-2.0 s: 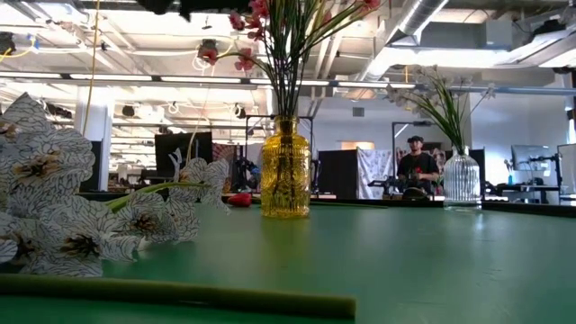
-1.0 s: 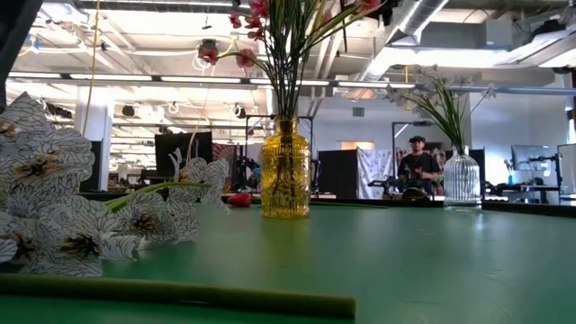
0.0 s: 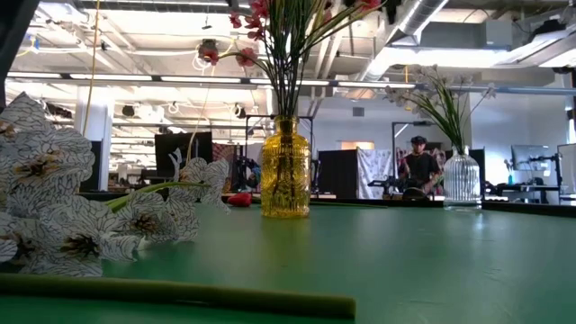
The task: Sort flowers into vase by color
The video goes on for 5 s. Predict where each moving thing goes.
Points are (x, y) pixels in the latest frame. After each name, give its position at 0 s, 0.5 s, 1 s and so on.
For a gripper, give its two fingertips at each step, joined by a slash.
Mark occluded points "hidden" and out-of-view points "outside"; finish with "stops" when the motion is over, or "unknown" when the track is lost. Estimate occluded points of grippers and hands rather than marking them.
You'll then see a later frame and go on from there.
white flower bunch with grassy leaves: (353, 14) (399, 13) (450, 23) (454, 36) (456, 40) (449, 46) (446, 52) (448, 56) (450, 68) (457, 85) (459, 92)
robot's left gripper: (331, 1)/outside (284, 9)/outside (274, 28)/(276, 19) (266, 41)/(266, 40) (256, 58)/(256, 58) (255, 68)/(255, 68) stops
robot's right gripper: outside outside (438, 5)/(438, 5) (452, 64)/(452, 64) (455, 73)/(456, 73) (446, 73)/(447, 73) (446, 84)/(446, 84) (444, 89)/(445, 89) (448, 105)/(448, 105) (457, 124)/(457, 124) (463, 135)/(463, 135)

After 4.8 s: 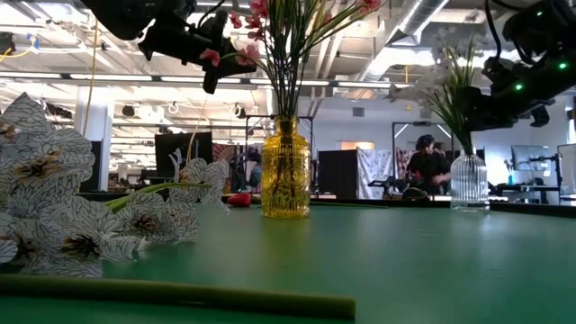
robot's left gripper: (256, 66)/(256, 66) (258, 64)/(258, 64) (258, 64)/(258, 64) (258, 64)/(258, 64) (258, 64)/(258, 64) (259, 63)/(259, 63) (257, 67)/(257, 67) (220, 95)/(220, 95) (104, 103)/(104, 103) (32, 105)/(25, 101) (28, 166)/outside
robot's right gripper: (460, 128)/(461, 128) (462, 137)/(463, 138) (456, 131)/(463, 132) (452, 112)/(466, 114) (452, 93)/(464, 98) (464, 105)/(476, 109) (482, 86)/(492, 96) (520, 33)/(527, 59) outside outside outside

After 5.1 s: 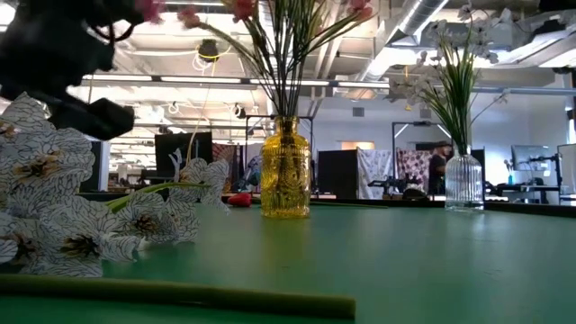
white flower bunch with grassy leaves: hidden hidden hidden (59, 86) (76, 41) hidden hidden hidden (221, 56) stops
white patterned orchid stem: (81, 198) (81, 198) (81, 198) (121, 205) hidden hidden hidden hidden hidden hidden hidden
green stem with broad leaves: hidden hidden hidden hidden (29, 79) (47, 207) stops
robot's left gripper: (18, 174)/outside (30, 184)/outside (3, 225)/outside (36, 158)/(34, 157) outside outside outside outside outside outside outside

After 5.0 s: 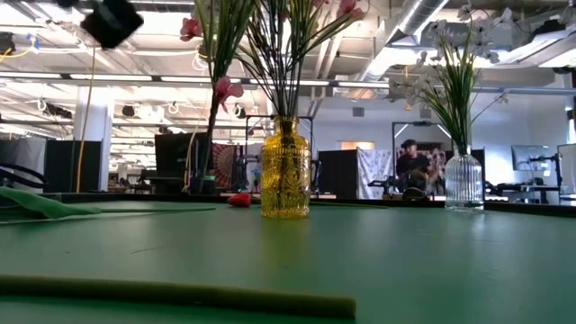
white flower bunch with grassy leaves: (220, 56) (220, 56) (220, 56) (220, 56) (214, 41) (161, 33) hidden hidden hidden hidden hidden
robot's left gripper: outside (144, 95)/(143, 93) (188, 136)/(174, 112) (225, 142)/(207, 114) (206, 121)/(205, 120) (165, 51)/(165, 51) outside outside outside outside outside

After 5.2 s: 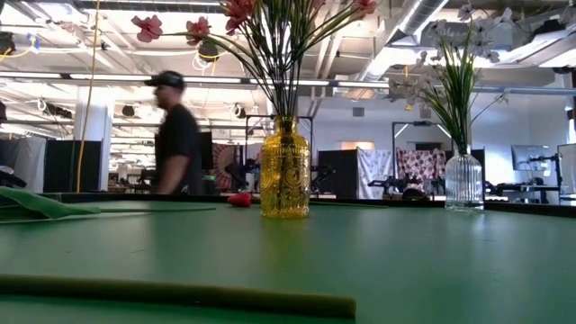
white flower bunch with grassy leaves: hidden hidden hidden hidden hidden hidden hidden (493, 20) (475, 30) (458, 40) (467, 29)
robot's left gripper: outside (311, 2)/(311, 2) (310, 6)/(310, 6) (308, 7)/(310, 3) outside outside outside stops
robot's right gripper: outside outside outside outside outside outside outside outside (471, 74)/(471, 74) (458, 86)/(459, 86) (466, 35)/(467, 36)

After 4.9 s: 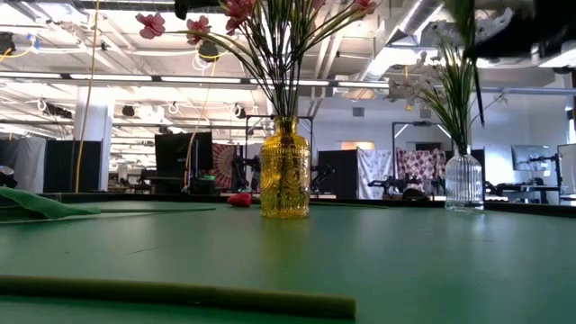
white flower bunch with grassy leaves: (466, 31) (468, 19) (480, 15) (494, 20) (498, 30) (500, 36) (500, 36) (512, 41) (519, 50) (515, 57) (495, 61)
robot's left gripper: (226, 2)/(226, 2) (224, 11)/(224, 11) (223, 13)/(223, 13) (232, 11)/(232, 11) (233, 11)/(233, 10) (231, 15)/(231, 15) stops
robot's right gripper: (461, 57)/(461, 57) outside outside (481, 22)/(483, 23) (479, 61)/(481, 62) (481, 93)/(482, 94) (476, 49)/(477, 50) (490, 89)/(491, 90) (498, 88)/(499, 90) (508, 107)/(510, 108) (489, 113)/(491, 114)

